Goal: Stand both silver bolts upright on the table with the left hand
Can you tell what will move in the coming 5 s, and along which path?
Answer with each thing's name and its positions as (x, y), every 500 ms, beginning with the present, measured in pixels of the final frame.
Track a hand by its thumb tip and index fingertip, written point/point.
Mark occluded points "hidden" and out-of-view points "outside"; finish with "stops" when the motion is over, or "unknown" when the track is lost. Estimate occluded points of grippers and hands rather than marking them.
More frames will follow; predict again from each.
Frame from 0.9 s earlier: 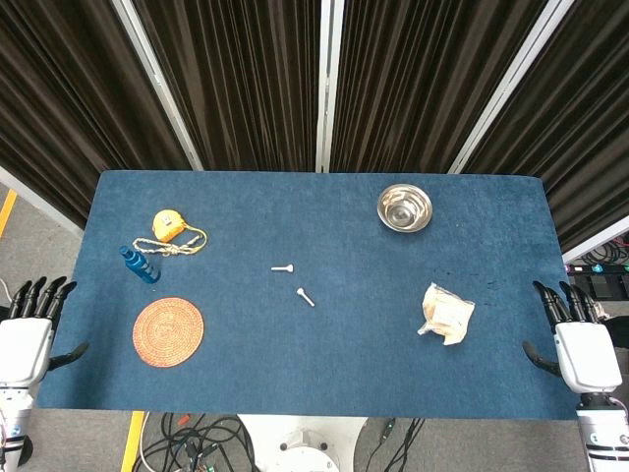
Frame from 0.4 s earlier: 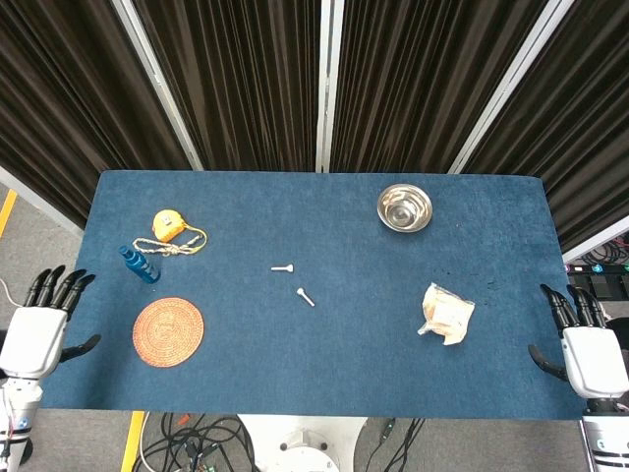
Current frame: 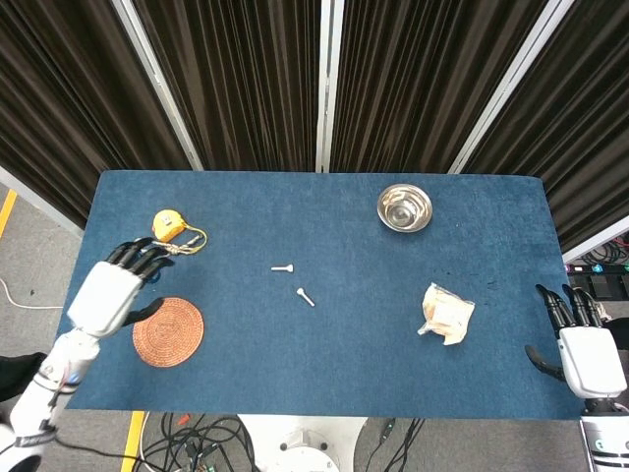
left robot hand: (162, 300)/(173, 262) (237, 266)/(249, 243) (272, 264)/(283, 237) (272, 269)/(280, 248) (271, 271)/(280, 252) (271, 269)/(280, 249) (268, 258)/(277, 237) (262, 249)/(272, 226) (258, 246)/(269, 222) (258, 247)/(271, 226) (266, 256)/(284, 233)
right robot hand: (527, 346)/(538, 285) (529, 346)/(539, 285) (533, 345)/(543, 283) (533, 344)/(543, 283) (535, 345)/(545, 284) (537, 346)/(548, 285) (539, 347)/(551, 286) (543, 349)/(555, 288) stops

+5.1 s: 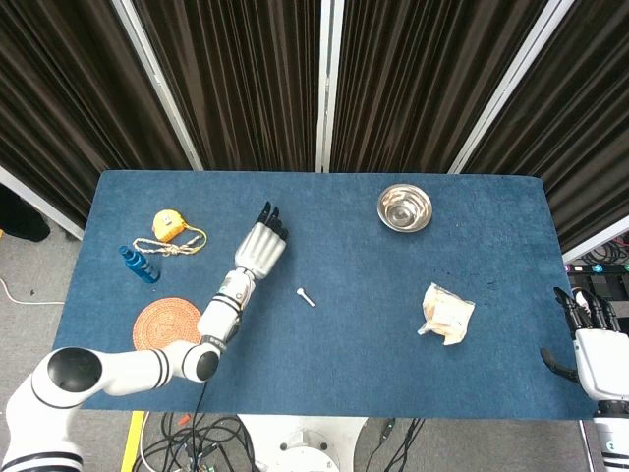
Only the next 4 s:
left robot hand: (267, 258)/(287, 235) (311, 306)/(327, 282) (310, 307)/(327, 286) (309, 306)/(324, 289) (309, 308)/(321, 293) (307, 306)/(314, 295) (304, 299)/(309, 291) (304, 300)/(317, 272) (196, 265)/(197, 221)
right robot hand: (543, 348)/(555, 288) (544, 353)/(558, 292) (546, 355)/(560, 294) stops

